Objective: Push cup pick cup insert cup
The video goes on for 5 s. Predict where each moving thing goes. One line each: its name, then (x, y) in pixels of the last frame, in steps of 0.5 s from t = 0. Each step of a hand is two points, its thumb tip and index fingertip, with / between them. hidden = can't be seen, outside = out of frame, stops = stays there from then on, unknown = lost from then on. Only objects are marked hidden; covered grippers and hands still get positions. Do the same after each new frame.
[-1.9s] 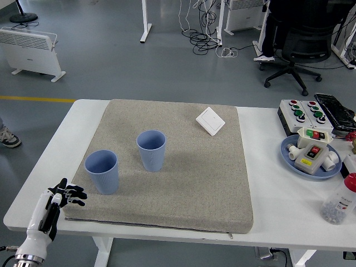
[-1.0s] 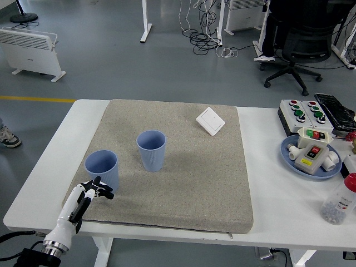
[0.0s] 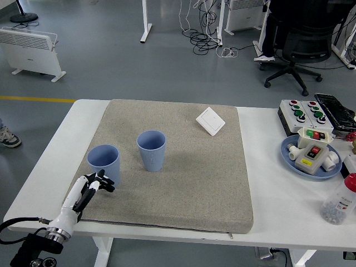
blue ribbed cup: (105, 166) (108, 161) (109, 157) (109, 152) (110, 146) (109, 142) stops
white and black robot hand: (103, 171)/(113, 183) (109, 166)/(120, 178) (116, 163)/(126, 175) (117, 156)/(127, 168) (119, 148)/(127, 160) (117, 143)/(125, 155) (114, 141)/(122, 153) (133, 111)/(138, 122) (171, 138)/(169, 116) (169, 162)/(169, 129) (163, 161)/(168, 128)

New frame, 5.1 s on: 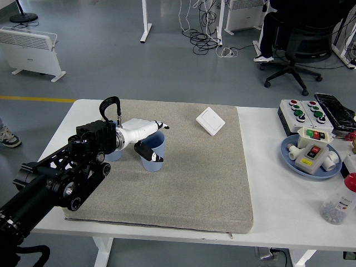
blue ribbed cup: (152, 150) (151, 151) (155, 148) (151, 125) (133, 100) (112, 105) (103, 110) (103, 115) (104, 121) (108, 136) (108, 136)
white and black robot hand: (162, 160)/(169, 127) (157, 160)/(163, 132) (160, 157)/(166, 130) (156, 135)/(162, 107) (139, 110)/(144, 80) (120, 112)/(122, 84) (111, 116)/(112, 89) (111, 121)/(112, 94) (111, 123)/(111, 97) (115, 125)/(111, 97) (114, 81)/(99, 64)

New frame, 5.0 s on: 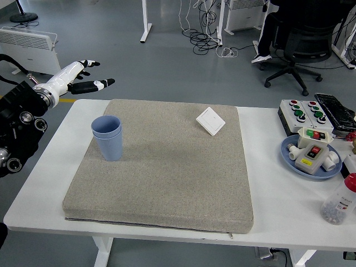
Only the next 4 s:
white and black robot hand: (114, 81)/(99, 64) (65, 45)/(75, 51) (32, 90)/(52, 91) (35, 139)/(55, 136) (38, 144)/(56, 140) (38, 144)/(56, 140) (38, 145)/(56, 142) (37, 145)/(55, 142) (36, 143)/(54, 140)

